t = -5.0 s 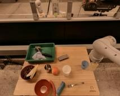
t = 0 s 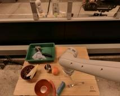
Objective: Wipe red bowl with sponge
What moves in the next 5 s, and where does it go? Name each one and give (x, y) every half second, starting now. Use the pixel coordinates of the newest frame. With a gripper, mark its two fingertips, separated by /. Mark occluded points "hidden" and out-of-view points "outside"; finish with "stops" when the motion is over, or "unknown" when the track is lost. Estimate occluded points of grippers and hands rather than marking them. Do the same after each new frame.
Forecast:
robot's right gripper: (73, 79)/(63, 68) (73, 80)/(61, 70) (72, 82)/(60, 72) (72, 83)/(59, 74) (70, 83)/(58, 75) (70, 83)/(58, 75) (70, 83)/(58, 75) (70, 83)/(58, 75) (70, 83)/(58, 75) (69, 83)/(57, 75) (65, 81)/(57, 76)

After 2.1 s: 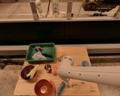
robot's right gripper: (70, 83)/(58, 75) (70, 83)/(58, 75) (70, 83)/(58, 75) (70, 83)/(58, 75) (70, 83)/(58, 75) (69, 83)/(57, 75) (63, 81)/(57, 77) (61, 78)/(59, 77) (61, 77)/(59, 76) (60, 76)/(59, 75) (60, 75)/(59, 74)

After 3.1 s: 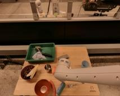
robot's right gripper: (63, 80)/(58, 77) (60, 78)/(59, 77) (60, 76)/(59, 76) (60, 75)/(59, 75) (60, 75)/(59, 74) (61, 75)/(57, 72) (60, 74)/(58, 72) (60, 73)/(57, 71) (60, 72)/(58, 71) (60, 72)/(57, 70) (70, 80)/(59, 74)

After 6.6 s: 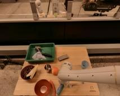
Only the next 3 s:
blue sponge: (61, 88) (58, 84) (47, 84) (46, 85) (45, 85) (43, 85) (41, 85)
red bowl: (43, 88) (43, 88) (43, 88) (43, 87) (44, 87) (44, 86) (45, 85)
robot's right gripper: (65, 84)/(60, 82) (63, 80)/(58, 78) (52, 79)/(46, 78) (45, 81)/(38, 81) (48, 80)/(41, 80) (49, 77)/(42, 77) (45, 79)/(38, 79)

